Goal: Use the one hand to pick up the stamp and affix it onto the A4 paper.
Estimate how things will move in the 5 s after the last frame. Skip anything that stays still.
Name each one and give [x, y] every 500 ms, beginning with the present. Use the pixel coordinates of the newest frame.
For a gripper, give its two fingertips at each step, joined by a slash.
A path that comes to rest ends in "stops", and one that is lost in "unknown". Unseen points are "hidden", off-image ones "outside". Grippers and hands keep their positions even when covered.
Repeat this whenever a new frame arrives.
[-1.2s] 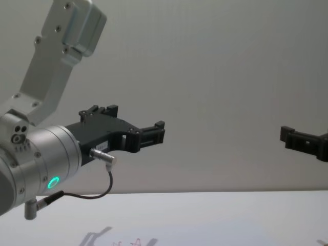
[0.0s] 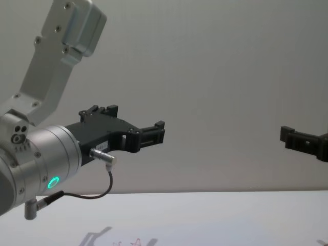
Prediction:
wooden block stamp: [327, 245] [327, 245] [327, 245] [327, 245] [327, 245] [327, 245] [327, 245] [327, 245] [317, 227] [273, 197] [256, 209]
right gripper: [283, 133]/[327, 123] [293, 145]/[327, 135] outside outside [327, 234]/[327, 223] outside outside outside [303, 226]/[319, 219] [263, 200]/[278, 194] [247, 211]/[262, 207]

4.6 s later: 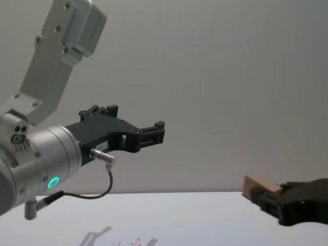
wooden block stamp: [262, 191] [254, 214] [246, 237] [240, 245] [239, 214] [268, 172] [310, 180] hidden hidden hidden [327, 245]
right gripper: [253, 194]/[268, 188] [246, 216]/[261, 212] [239, 237]/[254, 236] [234, 245]/[249, 245] [231, 216]/[246, 212] [258, 174]/[273, 168] [305, 183]/[313, 177] outside outside outside outside

